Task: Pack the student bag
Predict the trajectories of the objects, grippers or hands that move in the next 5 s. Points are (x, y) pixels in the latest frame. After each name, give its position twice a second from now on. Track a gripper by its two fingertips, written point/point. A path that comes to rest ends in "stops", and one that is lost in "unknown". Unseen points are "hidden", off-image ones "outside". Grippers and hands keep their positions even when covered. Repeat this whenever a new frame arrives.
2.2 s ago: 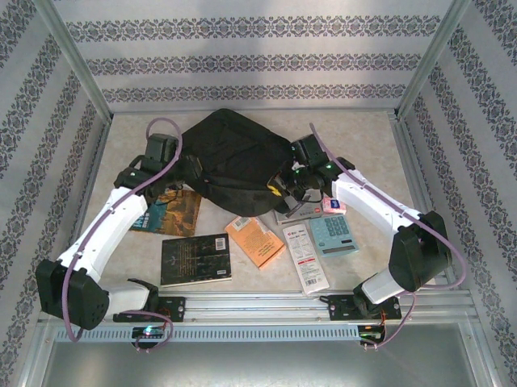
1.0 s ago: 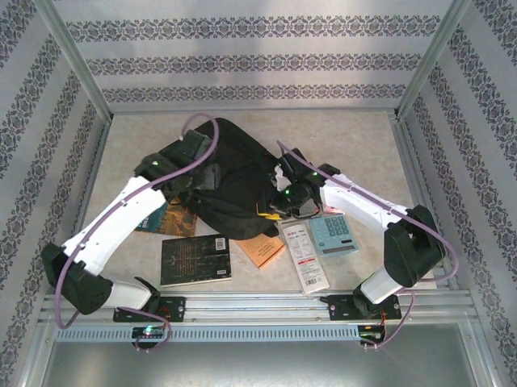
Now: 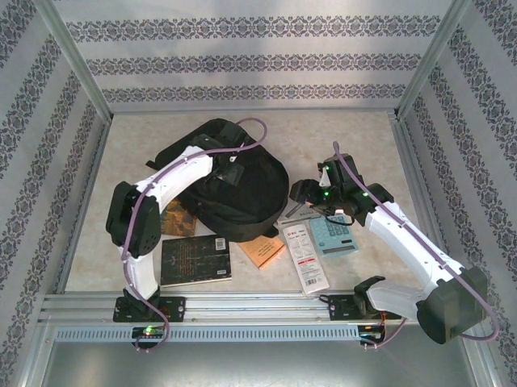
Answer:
black backpack: (225, 181) (221, 175) (222, 173) (222, 170) (221, 167) (218, 164) (217, 166) (219, 172) (218, 170) stops
robot's left gripper: (214, 168)/(232, 176) (223, 165)/(223, 165) (214, 151)/(214, 151) (214, 150)/(215, 150) (215, 146)/(215, 146) (215, 142)/(216, 142) (213, 141)/(213, 141) (220, 157)/(220, 157) (216, 152)/(217, 151) (216, 143)/(216, 143) (213, 142)/(213, 142)
robot's right gripper: (292, 195)/(307, 202) (292, 192)/(301, 196) (295, 179)/(301, 184) (290, 179)/(294, 183) (289, 185)/(291, 188) (283, 189)/(284, 190) (278, 185)/(278, 186) (268, 170)/(268, 171) (277, 175)/(285, 184) (270, 170)/(280, 184) (275, 162)/(283, 177)

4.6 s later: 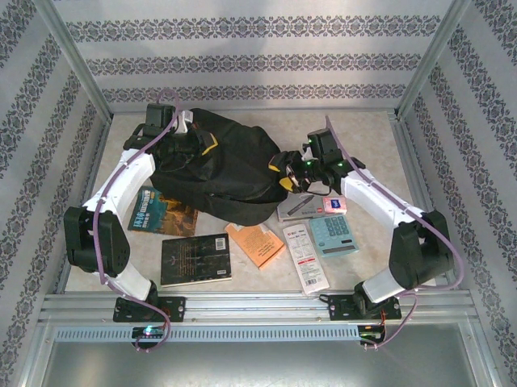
black backpack: (217, 168) (215, 169) (214, 170) (216, 173) (219, 175) (216, 173) (216, 175) stops
robot's left gripper: (215, 143)/(216, 143) (214, 141)/(214, 141) (215, 141)/(215, 141) (211, 150)/(226, 145) (223, 166)/(246, 173) (227, 163)/(247, 173) (233, 169)/(234, 169) (231, 172)/(231, 173) (222, 164)/(241, 177) (251, 157)/(274, 167) (244, 164)/(261, 171)
robot's right gripper: (271, 167)/(280, 181) (275, 166)/(282, 183) (265, 169)/(268, 176) (255, 156)/(256, 158) (250, 151)/(251, 152) (245, 148)/(246, 149) (247, 141)/(251, 155) (252, 137)/(256, 151) (254, 142)/(254, 143) (259, 145)/(259, 145) (259, 145)/(259, 146)

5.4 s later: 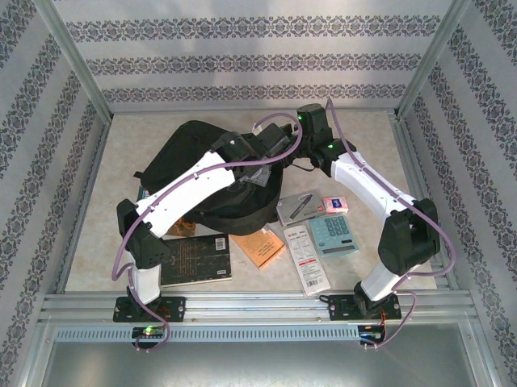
light blue calculator: (333, 235) (333, 235) (333, 235) (333, 235) (333, 235) (333, 235) (334, 225) (336, 214) (312, 195) (273, 172) (233, 168)
robot's left gripper: (250, 168)/(251, 169) (247, 168)/(253, 171) (243, 165)/(244, 165) (231, 153)/(232, 153) (229, 151)/(230, 151) (227, 151)/(228, 151) (227, 152)/(228, 152) (227, 151)/(227, 151) (227, 144)/(227, 144) (228, 145)/(229, 145) (235, 146)/(235, 146)
robot's right gripper: (259, 146)/(259, 146) (259, 145)/(259, 146) (258, 139)/(262, 152) (288, 155)/(295, 162) (336, 213)/(352, 222) (338, 246)/(344, 262) (335, 244)/(337, 254) (339, 235)/(339, 237) (331, 193)/(332, 195) (290, 180)/(291, 180) (248, 174)/(250, 175)

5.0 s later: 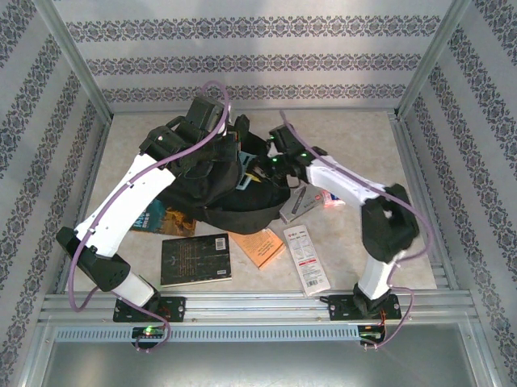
long white stationery package: (307, 260) (307, 260) (307, 260) (308, 259) (314, 252) (320, 245) (323, 242) (321, 244) (314, 246) (308, 244) (304, 239)
gray compass set case: (300, 202) (296, 202) (298, 202) (298, 201) (298, 200) (298, 198) (298, 198) (298, 198) (298, 198) (297, 194) (297, 189)
robot's left gripper: (235, 146)/(236, 146) (238, 141)/(238, 141) (229, 134)/(230, 134) (232, 144)/(232, 144) (231, 145)/(231, 145) (229, 146)/(229, 146) (229, 148)/(230, 148) (230, 150)/(231, 150) stops
robot's right gripper: (247, 173)/(249, 174) (203, 154)/(212, 165) (213, 150)/(225, 160) (258, 160)/(268, 164) (302, 234)/(303, 234) (306, 233)/(308, 234) (323, 213)/(344, 221) (315, 232)/(337, 243) (300, 237)/(324, 239) (308, 235)/(319, 238) (306, 227)/(324, 235)

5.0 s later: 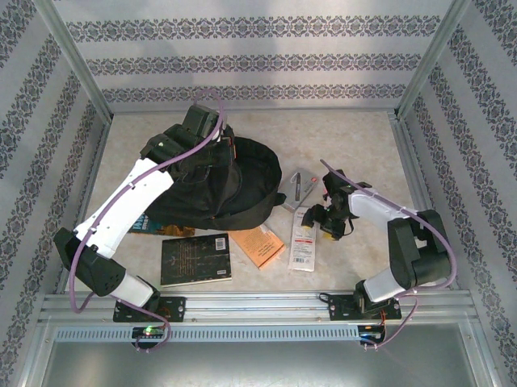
long white stationery package: (304, 239) (304, 239) (299, 240) (293, 240) (289, 239) (293, 239) (299, 218) (285, 164) (252, 156) (235, 170) hidden
robot's left gripper: (231, 152)/(231, 152) (231, 154)/(232, 154) (231, 154)/(232, 154) (231, 155)/(232, 154) (232, 155)/(232, 155) (231, 154)/(232, 154) (231, 154)/(232, 154) (231, 151)/(231, 151) (231, 135)/(231, 135) (232, 131)/(232, 131) (228, 128)/(228, 128)
robot's right gripper: (306, 227)/(324, 235) (308, 231)/(324, 239) (298, 234)/(312, 239) (293, 227)/(302, 234) (292, 231)/(297, 235) (295, 232)/(297, 233) (315, 229)/(316, 230) (296, 160)/(298, 161) (257, 150)/(258, 150) (220, 160)/(221, 161) (214, 164)/(224, 171)

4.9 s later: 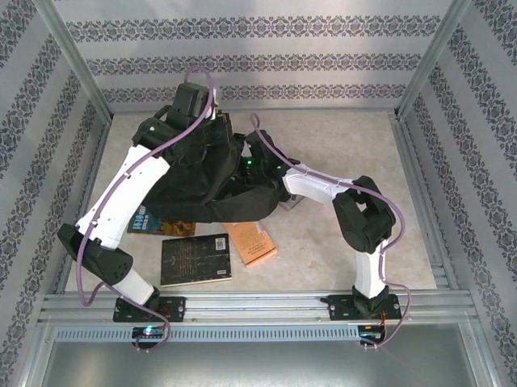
pink tissue pack: (334, 197) (334, 197) (334, 197) (334, 197) (334, 197) (334, 203) (333, 211) (330, 216) (324, 220) stops
robot's left gripper: (228, 129)/(228, 129) (226, 136)/(226, 136) (227, 144)/(227, 144) stops
robot's right gripper: (213, 164)/(222, 171) (235, 162)/(247, 168) (305, 155)/(317, 163) (335, 177)/(347, 188) (328, 180)/(342, 191) (328, 186)/(343, 197) (330, 188)/(343, 201) (326, 190)/(339, 202) (320, 211)/(334, 222) (311, 212)/(334, 220) (309, 218)/(332, 225)

